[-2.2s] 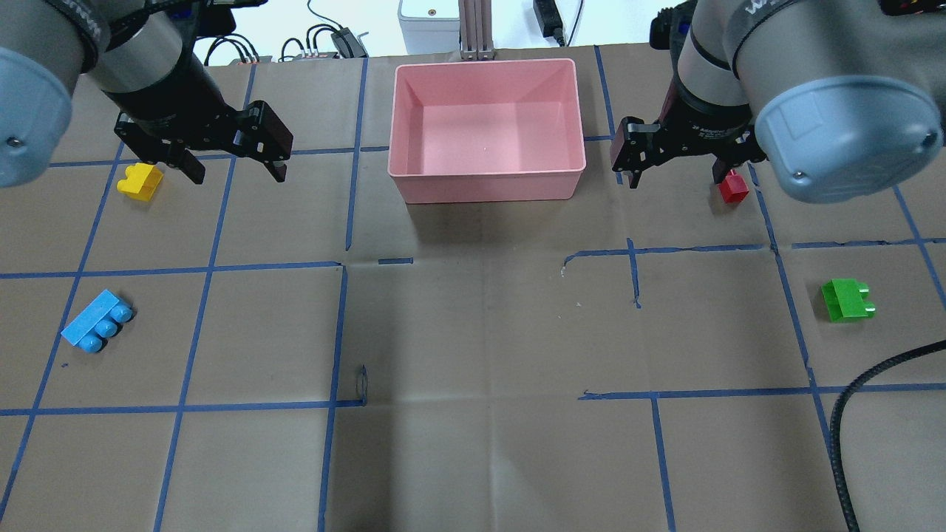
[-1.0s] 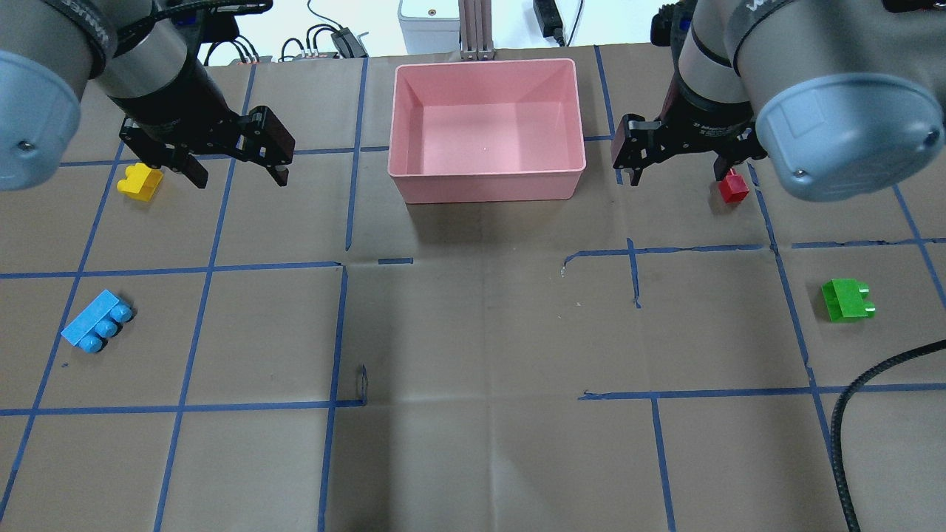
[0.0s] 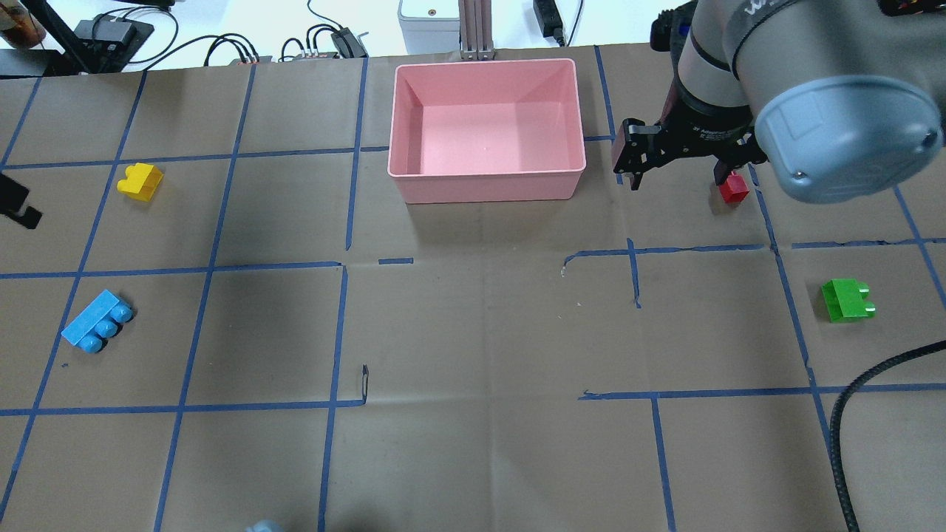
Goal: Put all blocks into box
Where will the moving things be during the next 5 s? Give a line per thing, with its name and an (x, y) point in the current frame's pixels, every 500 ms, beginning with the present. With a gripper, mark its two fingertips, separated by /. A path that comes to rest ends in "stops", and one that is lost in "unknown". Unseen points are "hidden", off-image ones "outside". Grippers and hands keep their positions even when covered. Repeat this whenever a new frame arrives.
blue block: (98, 321) (98, 321) (98, 321) (98, 321) (98, 321) (98, 321) (96, 320) (89, 318) (83, 315) (27, 255) (36, 191)
robot's left gripper: outside outside/(5, 290) (17, 265)/(38, 305) (68, 282)/(94, 313) (89, 294)/(115, 323) (93, 297)/(119, 326) (98, 300)/(122, 327) (101, 305)/(121, 326) (80, 298)/(100, 316) (21, 241)/(50, 253) (32, 177)/(70, 178)
robot's right gripper: (636, 184)/(713, 180) (667, 180)/(742, 173) (777, 190)/(850, 181) (823, 225)/(890, 212) (839, 269)/(904, 278) (830, 290)/(891, 299) (837, 284)/(893, 280) (835, 292)/(891, 286) (824, 304)/(879, 297) (820, 309)/(874, 303) (823, 312)/(877, 305)

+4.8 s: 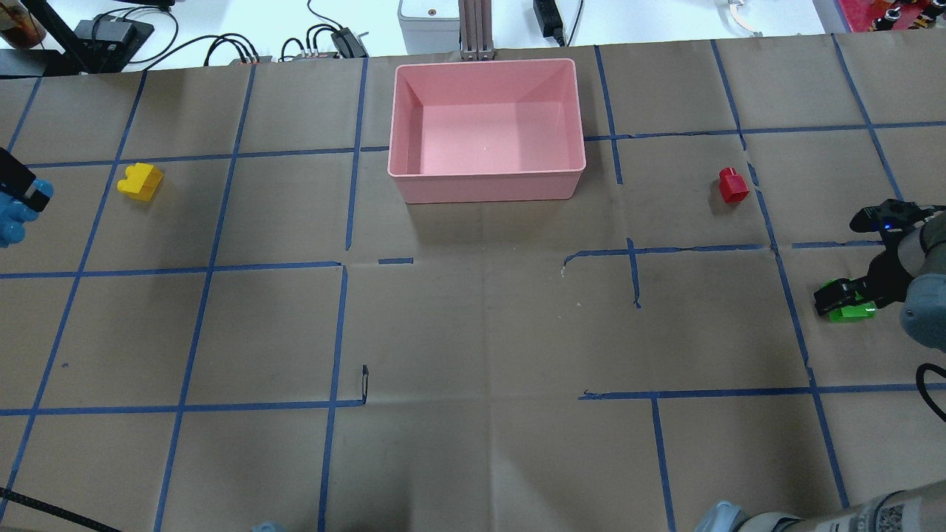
blue block: (13, 214) (64, 162) (247, 74) (357, 83) (409, 100) (423, 120) (437, 140) (430, 146) (421, 149) stops
green block: (847, 300) (847, 300) (847, 300) (874, 271) (877, 214) (862, 137) (848, 60) (680, 53) (508, 70) (471, 145) (471, 145)
robot's left gripper: (12, 202)/(47, 207) (88, 139)/(127, 137) (237, 67)/(276, 62) (359, 77)/(397, 69) (401, 104)/(436, 97) (415, 115)/(449, 108) (407, 88)/(459, 73) (317, 60)/(374, 46) (204, 63)/(265, 61) (79, 88)/(134, 96) (61, 123)/(103, 136)
robot's right gripper: (821, 310)/(875, 304) (826, 313)/(881, 307) (835, 315)/(885, 310) (871, 293)/(878, 292) (906, 250)/(910, 250) (896, 137)/(900, 136) (792, 31)/(795, 29) (592, 30)/(594, 28) (517, 69)/(523, 62) (507, 86)/(536, 51) (591, 62)/(636, 31)

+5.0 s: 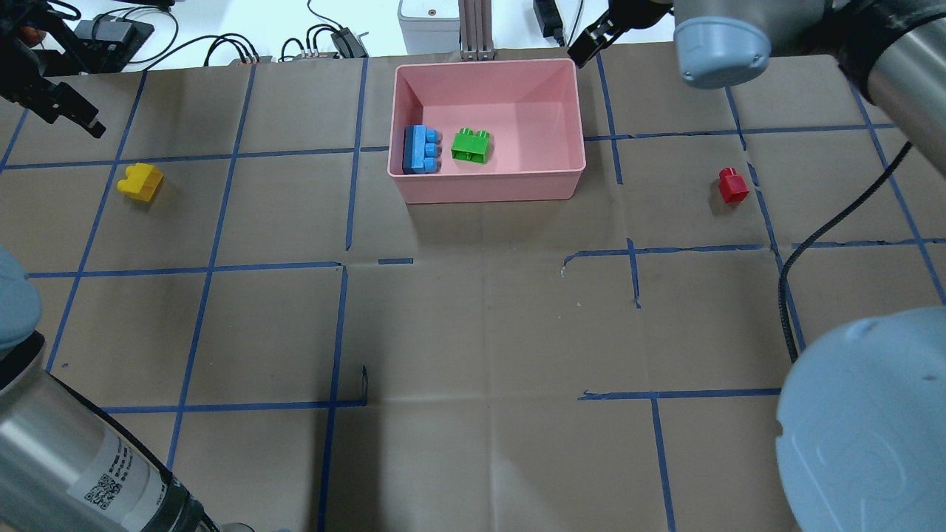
yellow block: (140, 182) (140, 182) (140, 182) (140, 182) (139, 180) (120, 162) (110, 122) (229, 94) (341, 90) (412, 117) (442, 150)
red block: (733, 186) (733, 186) (733, 186) (733, 186) (733, 186) (733, 184) (724, 164) (686, 103) (608, 79) (546, 105) (549, 143)
robot's left gripper: (57, 120)/(100, 133) (103, 148)/(138, 163) (128, 165)/(160, 179) (125, 176)/(156, 188) (127, 177)/(151, 187) (112, 161)/(135, 170) (82, 117)/(112, 125) (197, 85)/(233, 83) (335, 96)/(370, 86) (398, 119)/(430, 106) (403, 117)/(445, 97)
robot's right gripper: (580, 64)/(623, 31) (677, 88)/(734, 71) (707, 134)/(763, 126) (703, 171)/(754, 162) (704, 196)/(752, 186) (711, 196)/(749, 188) (725, 173)/(744, 169) (715, 105)/(736, 98) (584, 86)/(604, 77) (524, 101)/(549, 90) (534, 101)/(585, 80)

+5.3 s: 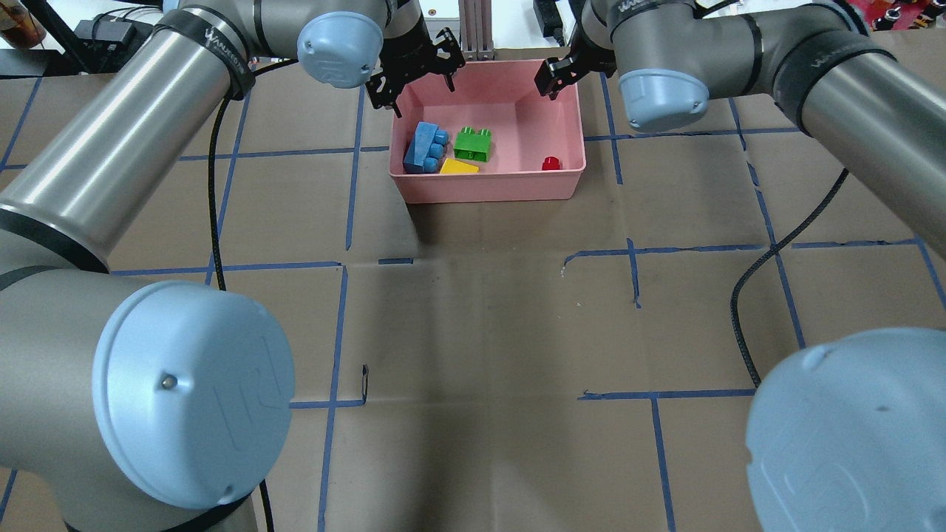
robot's left gripper: (392, 101)/(441, 76) (314, 89)/(373, 69) (251, 114)/(318, 113) (221, 136)/(288, 146) (212, 138)/(281, 148) (207, 136)/(278, 144) (208, 145)/(281, 146) stops
robot's right gripper: (582, 80)/(636, 62) (659, 78)/(722, 65) (662, 142)/(734, 129) (628, 227)/(703, 215) (630, 223)/(706, 213) (635, 205)/(712, 194) (637, 206)/(714, 195) (639, 203)/(717, 192) (640, 202)/(718, 191) (641, 199)/(718, 188) (642, 193)/(720, 183)

